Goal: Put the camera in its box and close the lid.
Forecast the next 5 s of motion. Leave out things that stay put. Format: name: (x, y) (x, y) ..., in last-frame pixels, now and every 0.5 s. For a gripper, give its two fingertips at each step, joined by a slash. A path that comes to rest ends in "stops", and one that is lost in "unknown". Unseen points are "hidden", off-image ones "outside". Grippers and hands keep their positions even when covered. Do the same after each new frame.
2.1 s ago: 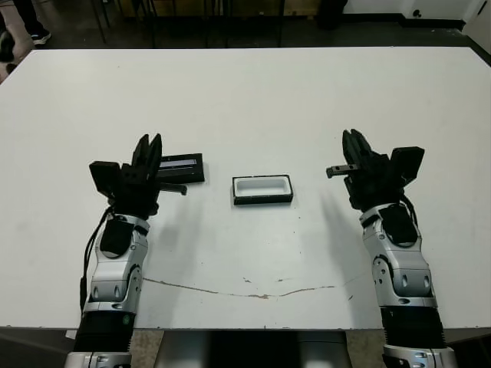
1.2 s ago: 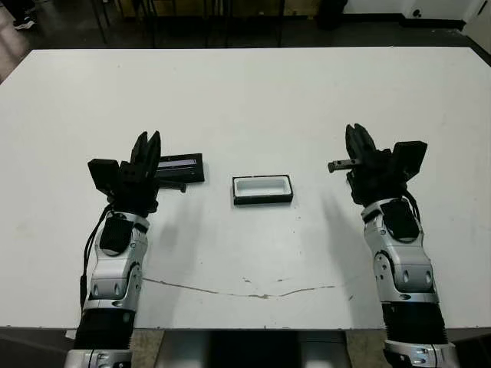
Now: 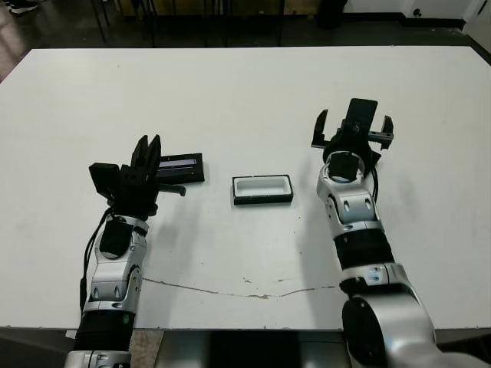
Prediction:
small black camera: (364, 166) (364, 166) (364, 166) (364, 166) (367, 173) (366, 173) (360, 167) (339, 134) (319, 102) (299, 115) (285, 142)
right gripper: (327, 110)/(386, 116) (338, 120)/(391, 140) (343, 133)/(395, 153) (331, 146)/(382, 166) (343, 150)/(386, 175) (357, 159)/(379, 175) (353, 157)/(370, 169) (331, 128)/(351, 131) (309, 100)/(331, 94) (289, 119)/(301, 101) (277, 149)/(281, 128)

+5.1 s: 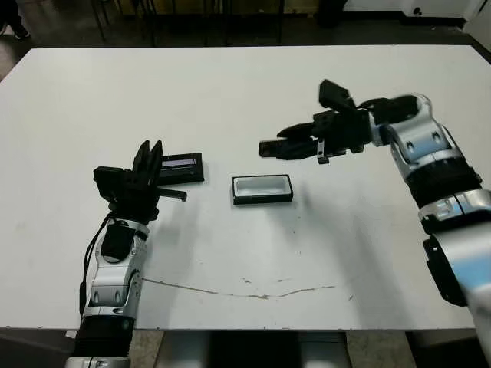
small black camera: (283, 148) (277, 165) (271, 182) (265, 183) (259, 184) stops
right gripper: (275, 156)/(277, 135) (270, 173)/(269, 153) (265, 190)/(260, 170) (259, 191)/(255, 171) (254, 192)/(250, 173) (252, 193)/(247, 168) (269, 169)/(270, 121) (280, 151)/(283, 116) (288, 136)/(293, 125) (276, 150)/(279, 142) (271, 179)/(273, 171)

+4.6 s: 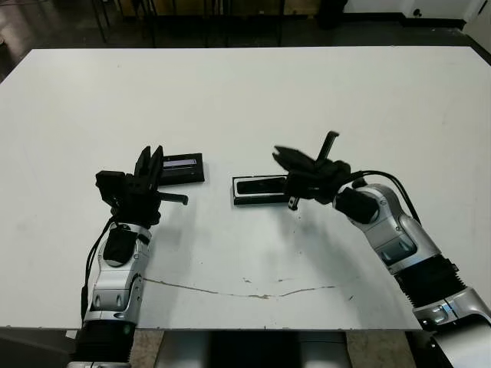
black box lid: (173, 169) (173, 169) (173, 169) (173, 169) (173, 169) (173, 169) (173, 168) (173, 166) (173, 164) (168, 165) (175, 138)
left gripper: (149, 146)/(161, 146) (150, 146)/(162, 145) (146, 145)/(159, 144) (138, 133)/(151, 134) (124, 92)/(138, 102) (161, 103)/(180, 134) (167, 119)/(184, 150) (167, 136)/(179, 163) (166, 152)/(174, 175) (161, 158)/(168, 179) (167, 138)/(176, 152)
right gripper: (272, 154)/(275, 146) (271, 186)/(272, 177) (317, 136)/(322, 132) (354, 99)/(363, 98) (358, 114)/(366, 112) (361, 115)/(369, 114) (363, 119)/(370, 117) (363, 122)/(371, 121) (364, 126)/(372, 124) (365, 125)/(373, 124) (360, 126)/(368, 124)

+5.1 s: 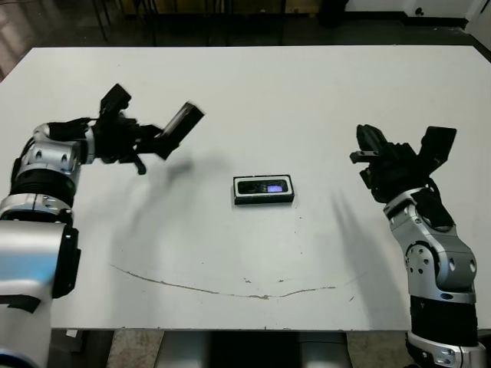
black box lid: (177, 131) (214, 155) (233, 167) (241, 173) (249, 179) (251, 180) (253, 182) (262, 185) (268, 186) (269, 189) (269, 190)
left gripper: (169, 133)/(179, 145) (204, 151)/(206, 168) (223, 161)/(222, 180) (232, 166)/(230, 184) (241, 170)/(239, 188) (244, 173)/(242, 191) (247, 176)/(245, 195) (255, 176)/(253, 196) (260, 177)/(258, 197) (273, 179)/(271, 199) (273, 179)/(271, 200)
right gripper: (359, 126)/(367, 124) (346, 135)/(354, 134) (342, 139)/(349, 138) stops

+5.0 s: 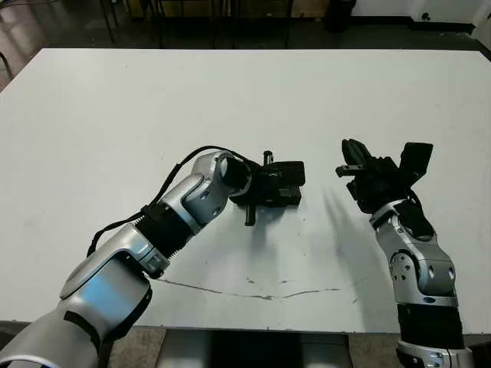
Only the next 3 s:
left gripper: (273, 179)/(271, 200) (281, 177)/(282, 224) (258, 159)/(265, 192) (227, 136)/(242, 146) (226, 133)/(244, 131) (245, 161)/(259, 162) (234, 169)/(247, 170)

